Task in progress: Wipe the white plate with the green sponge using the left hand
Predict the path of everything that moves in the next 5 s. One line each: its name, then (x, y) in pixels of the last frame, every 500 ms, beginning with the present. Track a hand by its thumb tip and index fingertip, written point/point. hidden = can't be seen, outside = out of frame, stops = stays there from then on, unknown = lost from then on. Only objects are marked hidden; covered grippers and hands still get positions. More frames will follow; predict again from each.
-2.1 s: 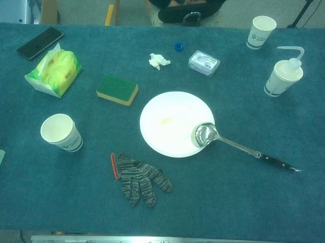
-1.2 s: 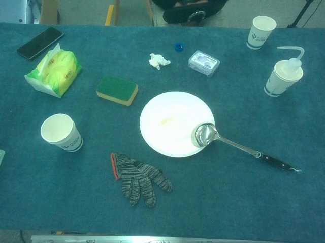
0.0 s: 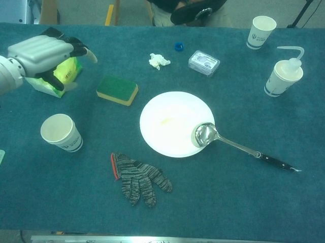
green and yellow sponge: (117, 90) (117, 90) (117, 90) (117, 90) (118, 90) (122, 87) (137, 102) (149, 107) (154, 110) (157, 111) (160, 108)
five-fingered robot hand: (76, 85)/(96, 61) (88, 92)/(105, 71) (96, 94)/(111, 74) (99, 96)/(114, 76) (103, 95)/(115, 76) (106, 92)/(120, 72) (120, 104)/(138, 85) (132, 107)/(152, 90) (138, 108)/(159, 92) (142, 108)/(165, 95) (145, 104)/(167, 91)

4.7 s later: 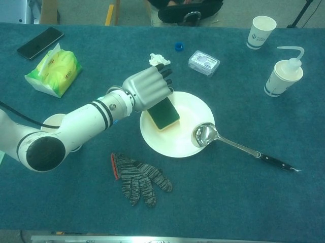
green and yellow sponge: (161, 110) (159, 106) (158, 108) (156, 107) (153, 103) (158, 112) (158, 109) (159, 110) (161, 116) (155, 106) (138, 93)
five-fingered robot hand: (146, 106)/(169, 94) (144, 102)/(166, 90) (143, 105)/(166, 92) (141, 104)/(164, 91) (138, 101)/(161, 89) (143, 109)/(167, 97) (142, 105)/(166, 93) (143, 107)/(167, 94) (145, 113)/(170, 101) (139, 103)/(163, 90) (121, 92)/(143, 75)

